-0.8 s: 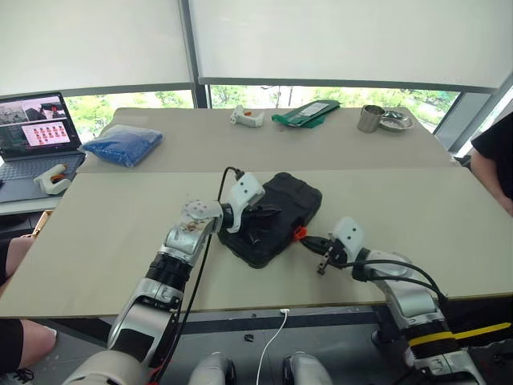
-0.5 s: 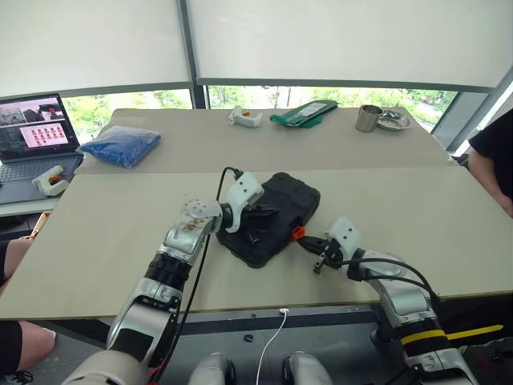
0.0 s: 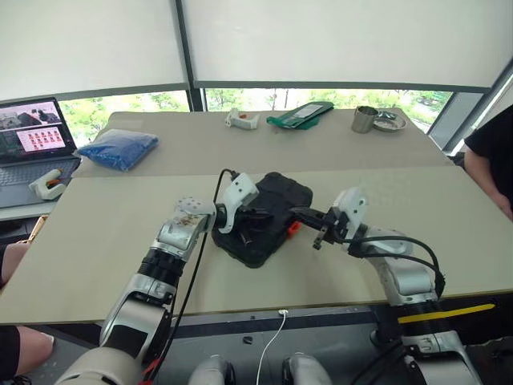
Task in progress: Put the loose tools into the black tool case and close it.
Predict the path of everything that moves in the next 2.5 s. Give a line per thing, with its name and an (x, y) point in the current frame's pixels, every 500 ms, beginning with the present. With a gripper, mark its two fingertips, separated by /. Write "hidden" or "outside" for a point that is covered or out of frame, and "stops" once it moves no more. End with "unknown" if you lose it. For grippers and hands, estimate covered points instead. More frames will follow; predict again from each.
left gripper: (273, 216)/(272, 214) (273, 216)/(272, 214) (274, 216)/(273, 214) (275, 216)/(274, 215) (255, 219)/(254, 216) (199, 248)/(186, 231)
right gripper: (289, 211)/(290, 209) (308, 237)/(309, 235) (301, 237)/(302, 235) (294, 237)/(295, 236) (306, 240)/(308, 236) (332, 259)/(341, 237)

